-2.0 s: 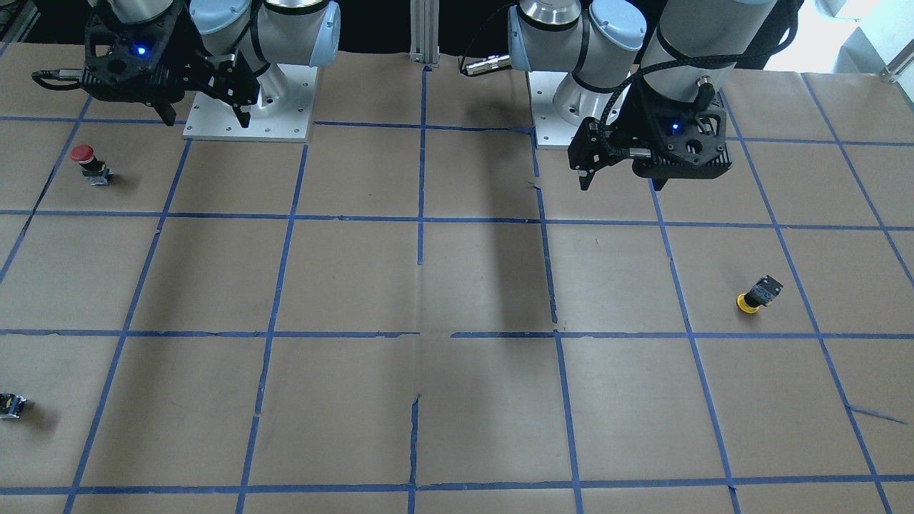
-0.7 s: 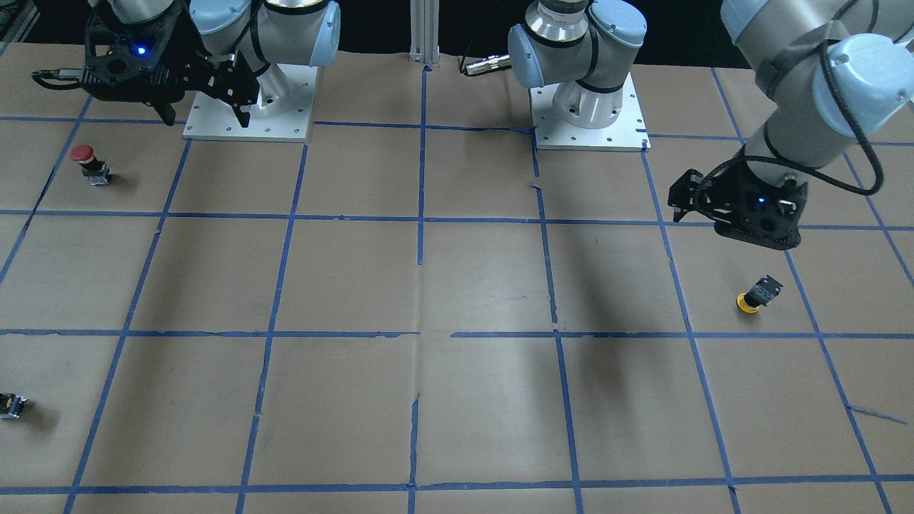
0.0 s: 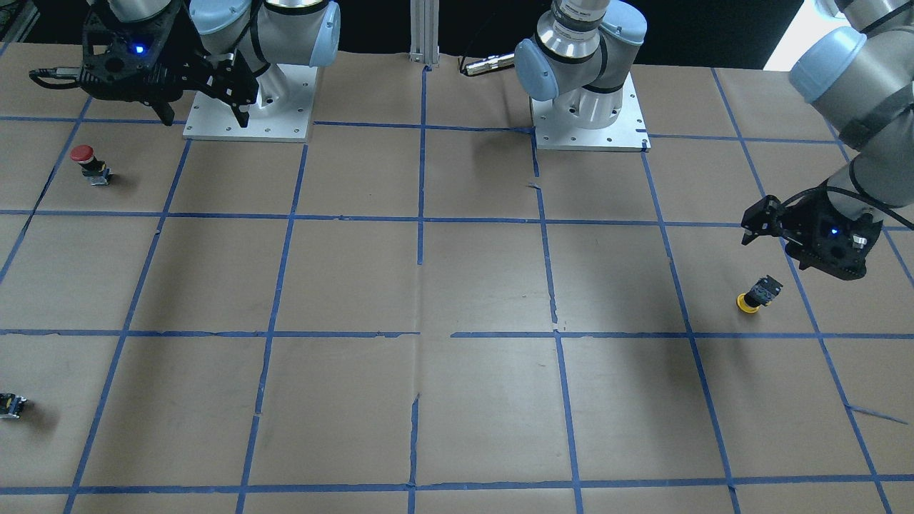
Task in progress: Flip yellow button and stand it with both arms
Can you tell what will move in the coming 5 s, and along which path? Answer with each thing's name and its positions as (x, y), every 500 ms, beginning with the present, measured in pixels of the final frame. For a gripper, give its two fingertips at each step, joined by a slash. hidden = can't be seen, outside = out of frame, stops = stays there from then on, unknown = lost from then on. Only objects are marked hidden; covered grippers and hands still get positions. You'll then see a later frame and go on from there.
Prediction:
yellow push button: (758, 296) (758, 296) (758, 296) (758, 296) (757, 295) (723, 282) (651, 256) (583, 230) (526, 200) (468, 169) (431, 149)
robot's left gripper: (808, 272)/(758, 248) (809, 306)/(767, 271) (786, 310)/(747, 276) (778, 307)/(740, 275) (774, 305)/(745, 281) (759, 294)/(741, 279) (691, 271)/(674, 255) (585, 232)/(571, 214) (498, 193)/(491, 170) (443, 162)/(443, 135) (439, 160)/(439, 133)
robot's right gripper: (243, 123)/(175, 121) (244, 123)/(176, 121) (243, 121)/(175, 120) (242, 118)/(174, 116) (261, 126)/(202, 116) (294, 139)/(251, 124) (316, 140)/(286, 122) (335, 156)/(319, 133) (354, 160)/(342, 133) (377, 148)/(364, 122) (389, 137)/(376, 116)

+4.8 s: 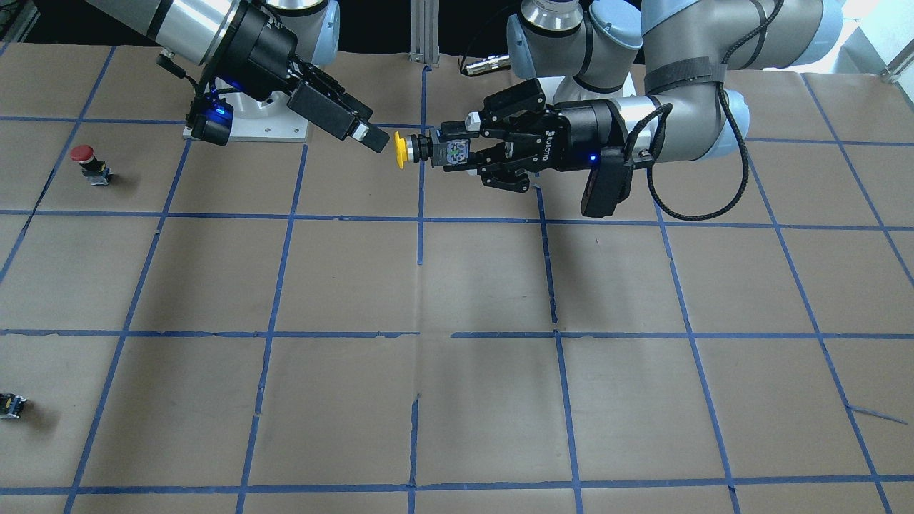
yellow push button: (431, 150) (431, 149) (430, 147) (430, 146) (431, 145) (418, 154) (388, 176) (320, 203) (239, 215) (159, 216) (81, 217)
robot's left gripper: (439, 160)/(439, 132) (439, 160)/(439, 133) (439, 159)/(438, 131) (439, 157)/(438, 129) (439, 157)/(438, 129) (448, 167)/(449, 111) (465, 186)/(455, 135) (513, 243)/(479, 208) (598, 268)/(541, 244) (680, 213)/(610, 205) (667, 197)/(597, 193)
robot's right gripper: (384, 141)/(371, 118) (393, 145)/(381, 125) (401, 171)/(391, 147) (405, 170)/(396, 148) (409, 166)/(404, 154) (405, 168)/(400, 156) (372, 191)/(366, 180) (313, 217)/(297, 211) (247, 223)/(222, 223) (178, 216)/(150, 223) (100, 214)/(71, 227)

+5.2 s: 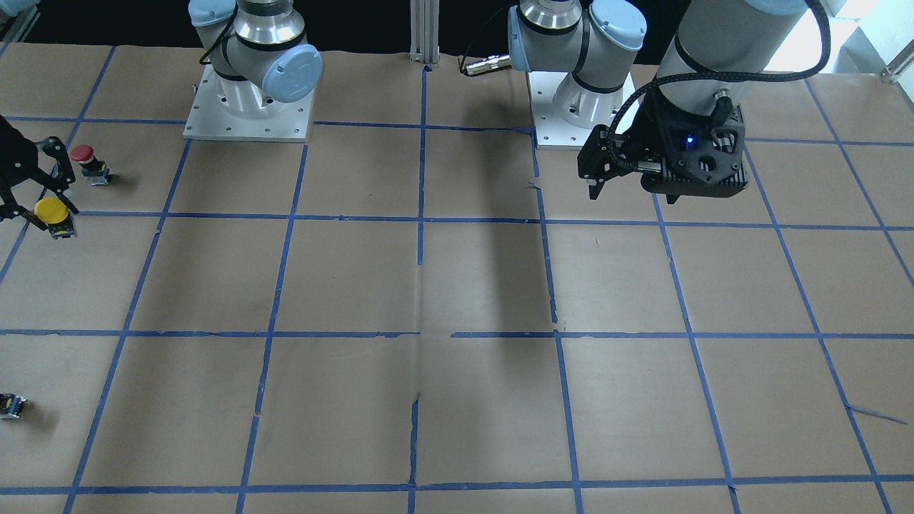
yellow push button: (56, 217) (51, 230) (49, 240) (51, 246) (52, 251) (57, 256) stops
robot's left gripper: (664, 199)/(595, 195) (664, 202)/(594, 198) (663, 203)/(594, 199) (663, 205)/(594, 200) (665, 202)/(595, 198) (677, 206)/(605, 203) stops
robot's right gripper: (78, 211)/(50, 225) (62, 211)/(38, 228) (65, 230)/(44, 248) (70, 235)/(52, 253) (63, 236)/(45, 254) (66, 241)/(49, 260) (72, 242)/(49, 267) (63, 223)/(21, 263) (55, 196)/(1, 230) (89, 187)/(30, 217) (124, 189)/(60, 214)

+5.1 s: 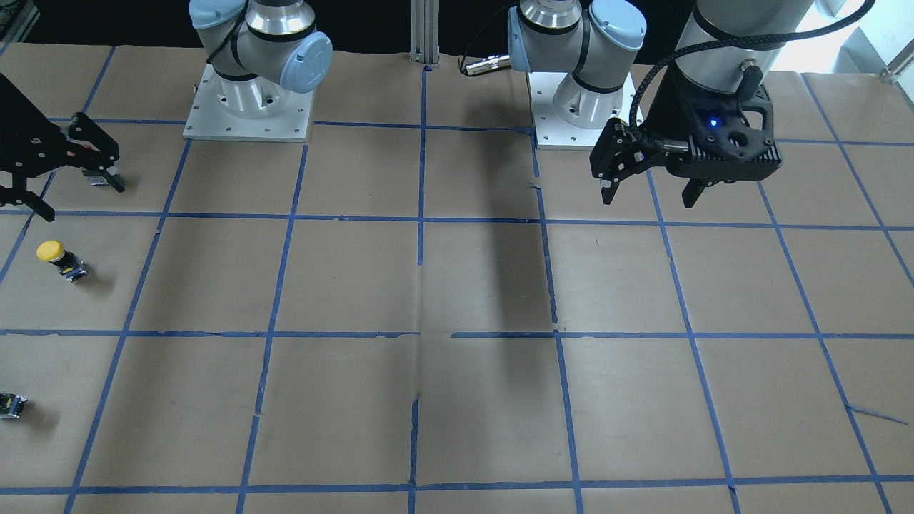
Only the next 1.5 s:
robot's right gripper: (135, 190)/(70, 214) (185, 192)/(120, 210) (218, 178)/(152, 178) (267, 155)/(205, 141)

